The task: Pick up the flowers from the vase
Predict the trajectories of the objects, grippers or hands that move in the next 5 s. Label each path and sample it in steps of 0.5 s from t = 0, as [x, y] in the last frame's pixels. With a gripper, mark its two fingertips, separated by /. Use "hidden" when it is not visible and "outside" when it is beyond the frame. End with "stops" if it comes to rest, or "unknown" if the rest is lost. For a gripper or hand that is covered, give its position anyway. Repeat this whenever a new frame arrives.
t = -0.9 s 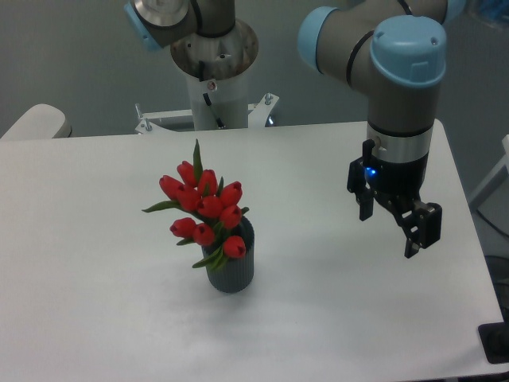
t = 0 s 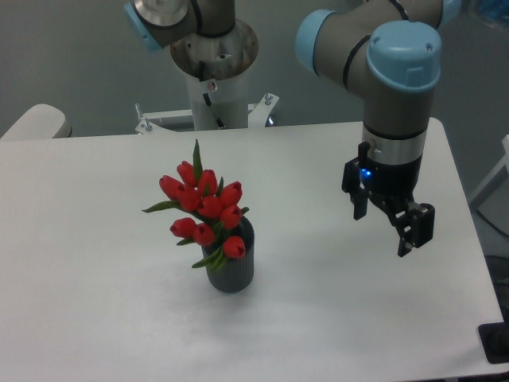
red tulip bouquet: [208, 213] [208, 213] [208, 213] [208, 213] [208, 213] [208, 213] [206, 212] [206, 211] [209, 211] [220, 208] [220, 193]
gripper: [405, 251]/[363, 217] [381, 238]/[342, 205] [341, 235]/[300, 204] [289, 233]/[252, 200] [257, 231]/[222, 196] [241, 234]/[209, 199] [229, 239]/[198, 203] [218, 237]/[202, 218] [220, 234]/[209, 222] [227, 233]/[215, 221] [228, 222]/[214, 209]

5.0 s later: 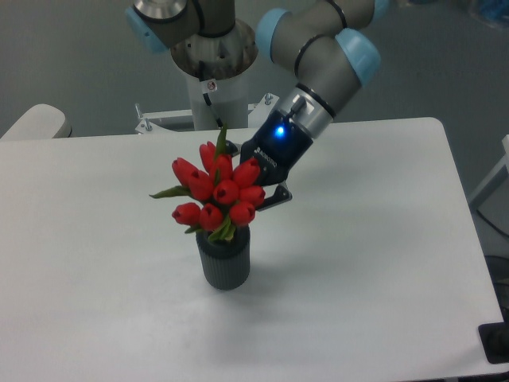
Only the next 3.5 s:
red tulip bouquet: [220, 193] [215, 164] [214, 138] [235, 128] [315, 166] [383, 220] [390, 226] [396, 232]
gripper: [228, 222]/[214, 209] [220, 196]/[206, 184] [222, 178]/[205, 166] [231, 163]/[213, 150] [323, 208]/[303, 197] [382, 259]/[362, 248] [395, 262]/[375, 251] [396, 263]/[376, 252]

